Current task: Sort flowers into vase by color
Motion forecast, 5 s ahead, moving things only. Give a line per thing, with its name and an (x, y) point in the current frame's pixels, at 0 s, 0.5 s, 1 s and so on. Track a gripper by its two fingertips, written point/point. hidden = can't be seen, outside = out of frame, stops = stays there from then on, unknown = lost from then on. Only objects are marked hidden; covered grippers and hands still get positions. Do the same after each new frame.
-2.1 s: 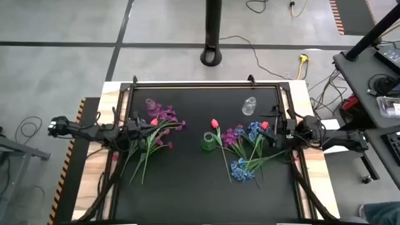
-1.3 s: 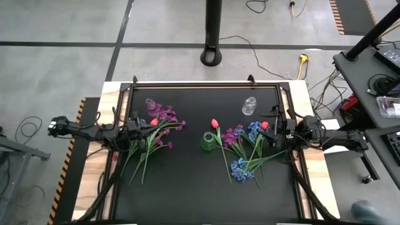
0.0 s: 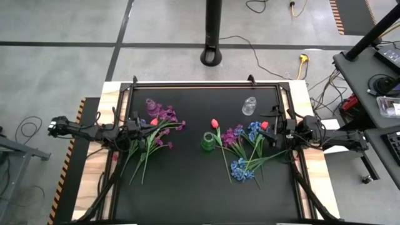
left gripper: (157, 126)/(157, 128) (157, 126)/(157, 128) (157, 126)/(157, 128) (157, 126)/(157, 128) (152, 118)/(152, 121) (157, 125)/(156, 128) (157, 140)/(152, 142) (156, 147)/(145, 147) (154, 150)/(143, 148) stops
right gripper: (259, 115)/(258, 131) (259, 115)/(258, 131) (259, 115)/(258, 131) (259, 115)/(258, 131) (258, 112)/(259, 127) (259, 108)/(258, 119) (256, 109)/(254, 118) (254, 112)/(252, 120) stops

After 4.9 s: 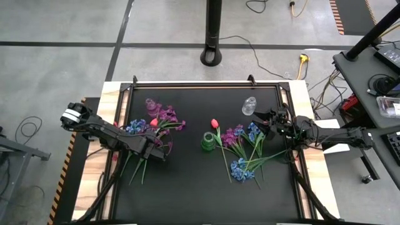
red tulip: (149, 146) (148, 146) (145, 145) (146, 147) (148, 148) (149, 149) (149, 149) (146, 148) (153, 144) (166, 131) (172, 122)
left gripper: (152, 151)/(143, 149) (148, 151)/(144, 149) (144, 149)/(142, 148) (150, 151)/(140, 148) (153, 152)/(143, 149) (153, 153)/(144, 150) (150, 153)/(145, 151) (146, 151)/(143, 150) (153, 147)/(150, 145) (163, 137)/(161, 135) (171, 124)/(169, 121)

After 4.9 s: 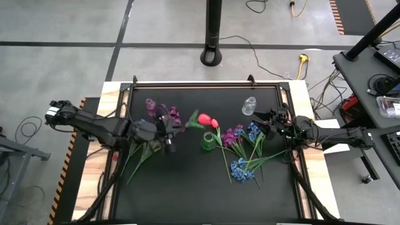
red tulip: (176, 128) (154, 97) (144, 85) (146, 87) (149, 88) (152, 93) (154, 96) stops
left gripper: (174, 131)/(173, 128) (156, 98)/(154, 96) (146, 87)/(143, 85) (148, 89)/(145, 88) (150, 94)/(148, 92) (152, 102)/(147, 93) (154, 110)/(146, 94) (153, 114)/(145, 98) (149, 119)/(144, 105) (153, 132)/(144, 121) (156, 145)/(145, 137)
right gripper: (253, 112)/(252, 121) (253, 112)/(252, 121) (253, 112)/(252, 121) (253, 112)/(252, 121) (253, 112)/(252, 121) (253, 112)/(252, 121) (253, 112)/(252, 121) (252, 115)/(251, 123) (250, 124)/(249, 132) (252, 138)/(253, 147) (254, 153)/(256, 163)

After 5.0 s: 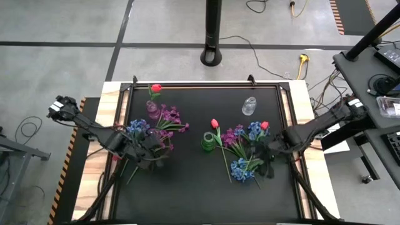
blue flower bunch: (249, 167) (249, 167) (249, 167) (250, 164) (251, 156) (253, 149) (254, 143) (254, 138) (255, 133) (264, 129) (254, 124)
right gripper: (254, 153)/(256, 163) (255, 154)/(257, 163) (257, 156)/(259, 164) (259, 156)/(260, 162) (260, 153)/(261, 157) (261, 149)/(262, 153) (261, 145)/(262, 148) (262, 141)/(262, 145) (262, 138)/(262, 141) (264, 134)/(264, 137) (251, 130)/(251, 133)

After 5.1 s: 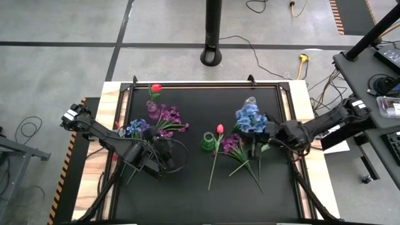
blue flower bunch: (251, 122) (235, 121) (226, 121) (219, 122) (220, 121) (218, 124) stops
left gripper: (158, 147)/(145, 141) (155, 149)/(142, 142) (154, 150)/(141, 143) (154, 150)/(141, 143) (154, 150)/(141, 143) (154, 150)/(141, 144) (151, 155)/(138, 148) (148, 160)/(135, 153) (149, 162)/(136, 156) (148, 161)/(136, 156) (145, 161)/(138, 157)
right gripper: (248, 129)/(248, 132) (234, 127)/(234, 131) (224, 127)/(224, 130) (218, 128)/(218, 131) (217, 128)/(217, 131) (218, 126)/(216, 134) (221, 125)/(218, 136) (224, 124)/(221, 137) (226, 124)/(223, 139) stops

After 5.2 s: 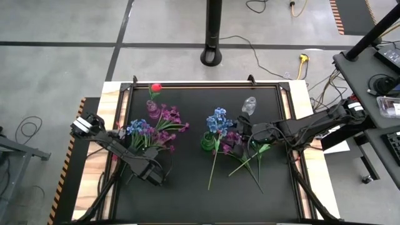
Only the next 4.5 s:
purple flower bunch: (153, 149) (161, 152) (170, 134) (189, 155) (209, 176) (217, 173) (225, 169) (233, 166) (252, 129) (267, 100)
left gripper: (143, 161)/(140, 158) (146, 161)/(143, 158) (151, 151)/(148, 149) (174, 162)/(172, 159) (197, 172)/(196, 169) (204, 171)/(204, 167) (212, 170)/(211, 165) (219, 169)/(218, 164) (193, 157)/(185, 151) (172, 148)/(159, 141)
right gripper: (227, 124)/(224, 139) (230, 128)/(232, 139) (234, 134)/(236, 146) (234, 143)/(237, 157) (235, 153)/(238, 167) (232, 157)/(234, 168) (229, 161)/(230, 168) (226, 165)/(226, 168) (247, 135)/(246, 138) (264, 111)/(262, 114)

